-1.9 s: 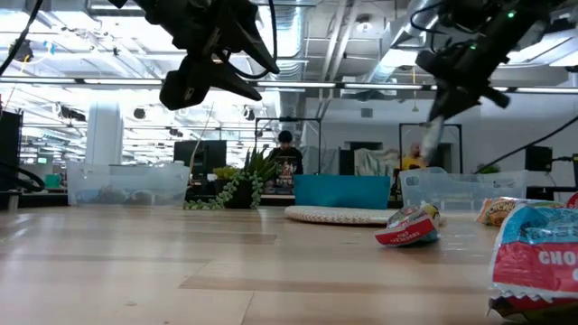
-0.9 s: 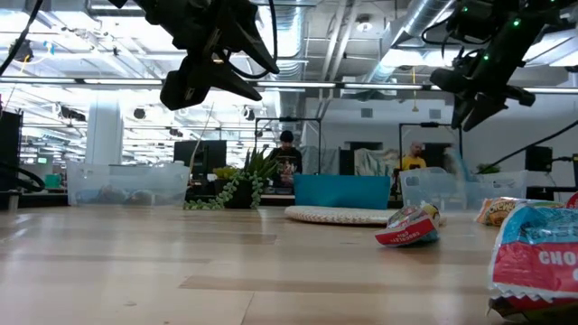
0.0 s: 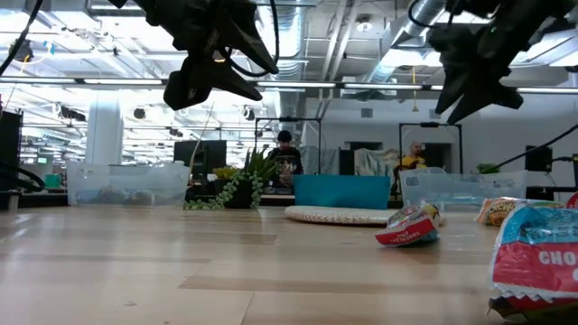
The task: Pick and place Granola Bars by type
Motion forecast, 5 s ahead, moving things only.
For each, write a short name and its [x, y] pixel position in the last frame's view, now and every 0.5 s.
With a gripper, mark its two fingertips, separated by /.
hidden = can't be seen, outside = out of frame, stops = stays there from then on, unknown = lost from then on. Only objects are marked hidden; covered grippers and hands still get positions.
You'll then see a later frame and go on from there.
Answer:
red and green granola bar: hidden hidden hidden hidden hidden hidden hidden [515, 162] [498, 152] [470, 134] [448, 123]
robot's left gripper: [264, 96]/[277, 74] [264, 95]/[276, 72] [264, 95]/[276, 72] [263, 94]/[275, 71] [263, 94]/[275, 71] [264, 93]/[275, 70] [265, 92]/[276, 69] [278, 79]/[290, 53] stops
robot's right gripper: [439, 112]/[448, 121] [466, 103]/[476, 115] [520, 140]/[535, 150] [523, 158]/[541, 169] outside outside outside outside [454, 117]/[458, 123] [439, 109]/[443, 113] [444, 135]/[449, 136]

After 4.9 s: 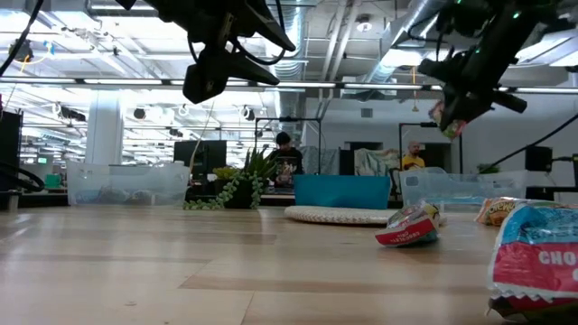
red and green granola bar: [448, 119] [447, 136] [446, 153] [445, 184] [444, 195] stops
robot's left gripper: [281, 80]/[294, 51] [280, 78]/[294, 48] [295, 17]/outside [215, 24]/outside [166, 39]/[153, 4] [133, 41]/[110, 5] [130, 45]/[107, 12] [147, 85]/[133, 59] [142, 107]/[130, 84] [140, 113]/[129, 90] [140, 113]/[129, 90]
robot's right gripper: [442, 130]/[447, 131] [447, 153]/[451, 154] [445, 166]/[450, 166] [442, 166]/[452, 167] [438, 166]/[456, 169] [433, 162]/[450, 165] [419, 144]/[435, 149] [416, 139]/[431, 144] [414, 125]/[429, 135] [432, 93]/[448, 111] [440, 50]/[450, 78]

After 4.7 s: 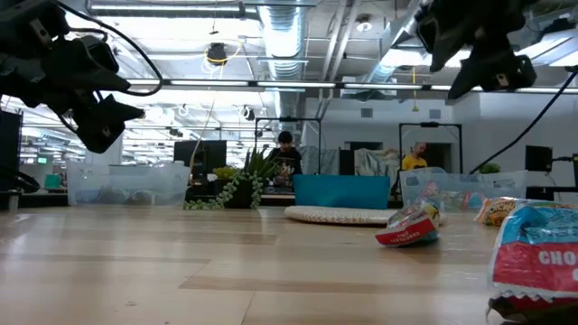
blue and red chocolate chip bar: [546, 255] [546, 255] [546, 255] [546, 255] hidden [524, 248] [513, 243] [483, 185] [427, 115] [400, 104] [423, 125]
robot's right gripper: [436, 73]/[450, 96] [446, 53]/[455, 81] [540, 29]/[500, 71] outside/[515, 105] outside/[548, 227] outside/[574, 237] outside [556, 225]/[530, 226] [454, 113]/[444, 119] [402, 109]/[402, 111] [431, 129]/[433, 129]

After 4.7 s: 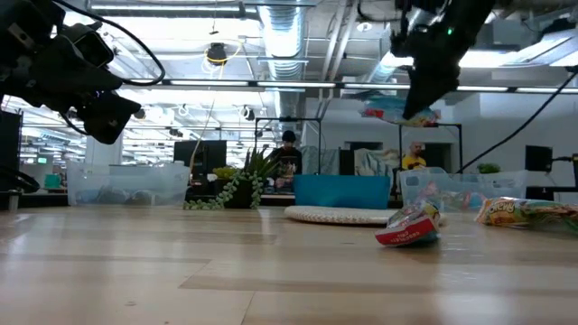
blue and red chocolate chip bar: [400, 111] [438, 134] [456, 150] [469, 180] [471, 187] stops
blue and red chocolate chip bar: [410, 226] [410, 226] [410, 226] [410, 226] [410, 226] [410, 226] [410, 226] [410, 226] [409, 226] [397, 223] [385, 184]
robot's right gripper: [407, 117]/[408, 117] [443, 137]/[446, 137] [460, 154]/[465, 154] [456, 155]/[467, 156] [415, 132]/[425, 138] [450, 110]/[433, 121] [490, 130]/[450, 134] [450, 165]/[404, 160] [437, 206]/[390, 198] [425, 227]/[391, 220] [415, 212]/[402, 210]

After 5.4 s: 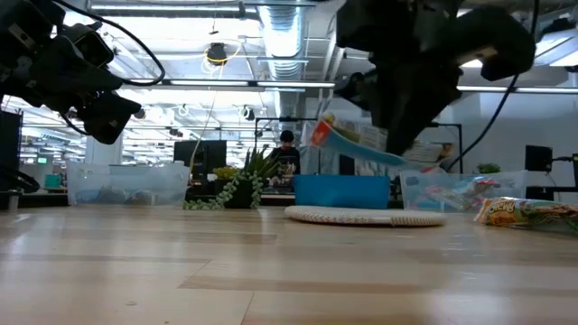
blue and red chocolate chip bar: [377, 146] [417, 141] [419, 142] [442, 148] [443, 175] [435, 194] [435, 199] stops
robot's right gripper: [391, 153]/[383, 154] [419, 145]/[414, 145] [417, 142]/[419, 141] [438, 149]/[442, 148] [440, 173]/[444, 173] [428, 172]/[436, 172] [408, 136]/[418, 139] [427, 109]/[429, 118] [503, 104]/[504, 117] [529, 184]/[538, 184] [494, 189]/[506, 191]

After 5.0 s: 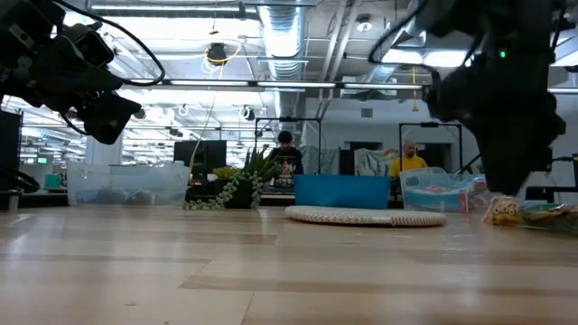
orange Chewy granola bar: [535, 214] [535, 214] [536, 215] [528, 209] [495, 186] [405, 145] [360, 140] [360, 148] hidden hidden hidden
robot's right gripper: [494, 189]/[506, 191] [519, 186]/[532, 185] [519, 205]/[536, 203] [513, 215]/[525, 215] [470, 184]/[475, 186] [376, 118]/[378, 120] [348, 136]/[349, 136] [346, 142]/[345, 142] [344, 141]/[343, 141] [336, 114]/[335, 122] [373, 76]/[370, 90]

